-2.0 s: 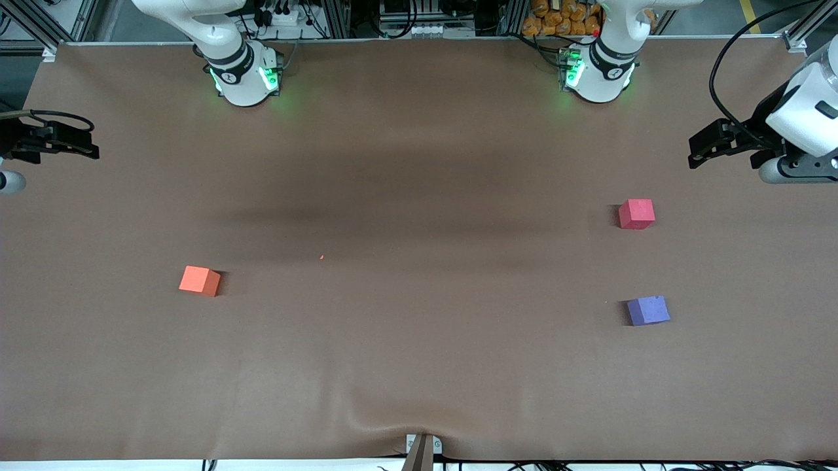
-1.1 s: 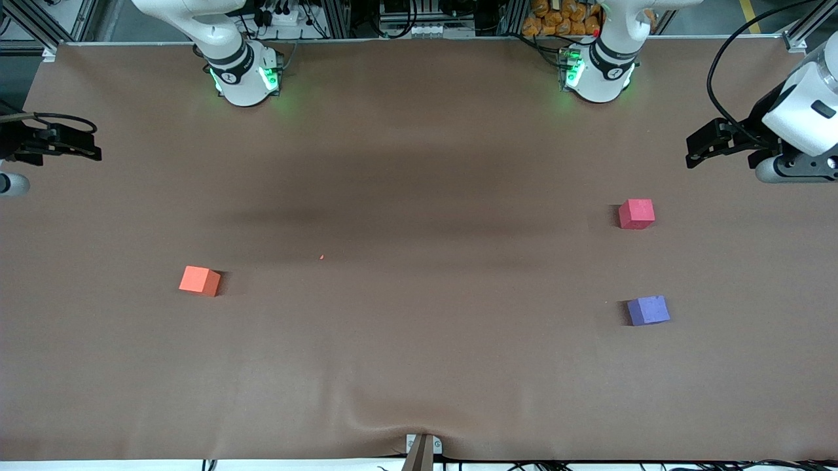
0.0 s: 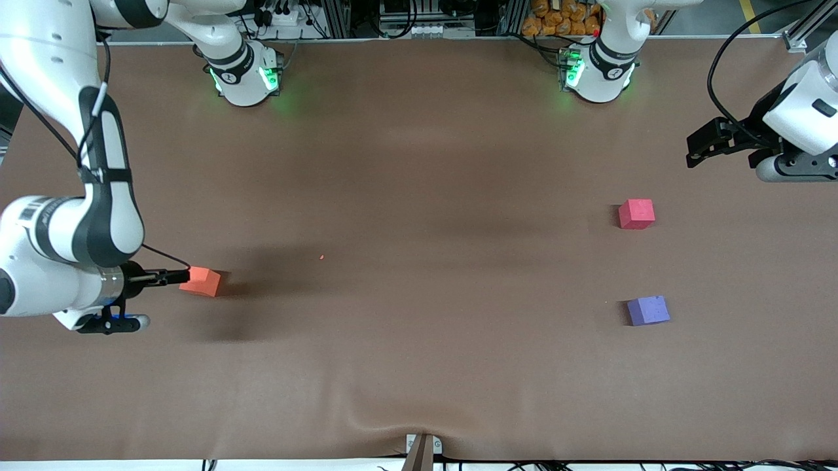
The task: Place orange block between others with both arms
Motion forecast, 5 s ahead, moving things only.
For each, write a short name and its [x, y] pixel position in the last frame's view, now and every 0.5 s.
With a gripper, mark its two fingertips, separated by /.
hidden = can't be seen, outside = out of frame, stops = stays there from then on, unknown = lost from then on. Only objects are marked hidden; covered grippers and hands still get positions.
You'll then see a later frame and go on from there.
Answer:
orange block: [199, 281] [199, 281] [199, 281] [199, 282] [202, 284] [253, 295] [320, 288] [369, 272] [381, 264] [393, 256] [397, 254]
robot's right gripper: [150, 276]/[186, 275] [168, 283]/[202, 283] [178, 285]/[211, 285] [188, 282]/[213, 282] [193, 286]/[212, 287] [231, 304]/[250, 301] [313, 291]/[332, 285] [370, 271]/[389, 266] [382, 260]/[401, 255] [378, 259]/[411, 253] [363, 263]/[398, 257]

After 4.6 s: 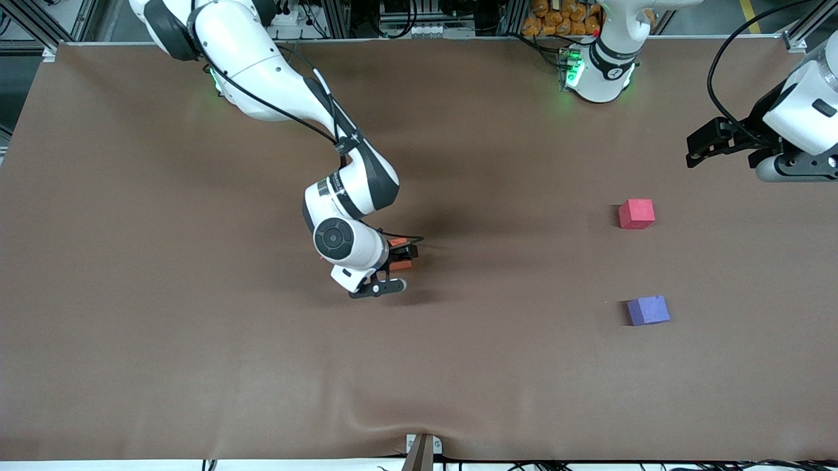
robot's left gripper: [690, 163]/[747, 163] [677, 161]/[734, 162] [683, 157]/[741, 158] [683, 155]/[742, 156] [687, 157]/[745, 157] [685, 167]/[741, 166] [516, 217]/[562, 219] [413, 239]/[451, 239] [384, 244]/[419, 242] [379, 249]/[412, 247] [382, 254]/[407, 252]
robot's right gripper: [376, 262]/[409, 256] [353, 261]/[389, 255] [246, 236]/[285, 235] [144, 207]/[190, 207] [66, 191]/[115, 190] [42, 183]/[92, 182] [36, 181]/[88, 179] [45, 179]/[96, 176] [52, 179]/[104, 175] stops

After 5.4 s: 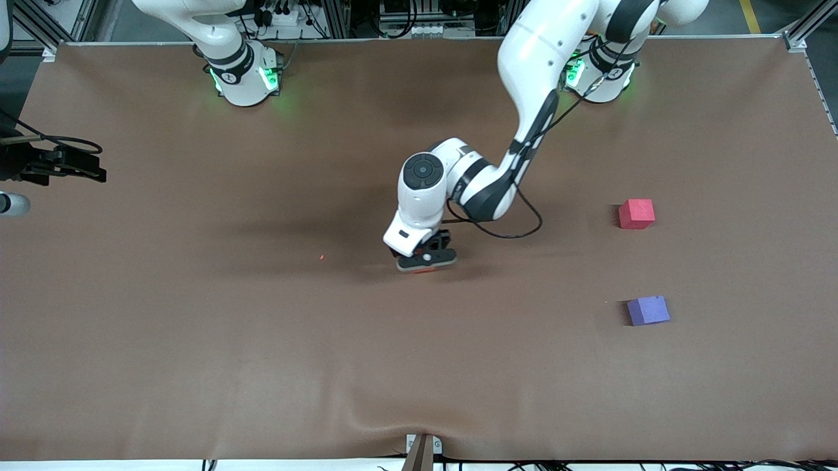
orange block: [419, 259] [481, 275] [547, 297] [625, 283] [649, 269] [646, 258] stops
robot's left gripper: [407, 257]/[428, 254] [466, 279]/[486, 273] [547, 302]/[567, 296] [632, 286]/[655, 282] [638, 257]/[660, 254] [636, 259]/[655, 256] [632, 266]/[650, 263] [630, 272]/[664, 267] [645, 256]/[688, 252] [666, 222]/[717, 220] [669, 169]/[723, 167]

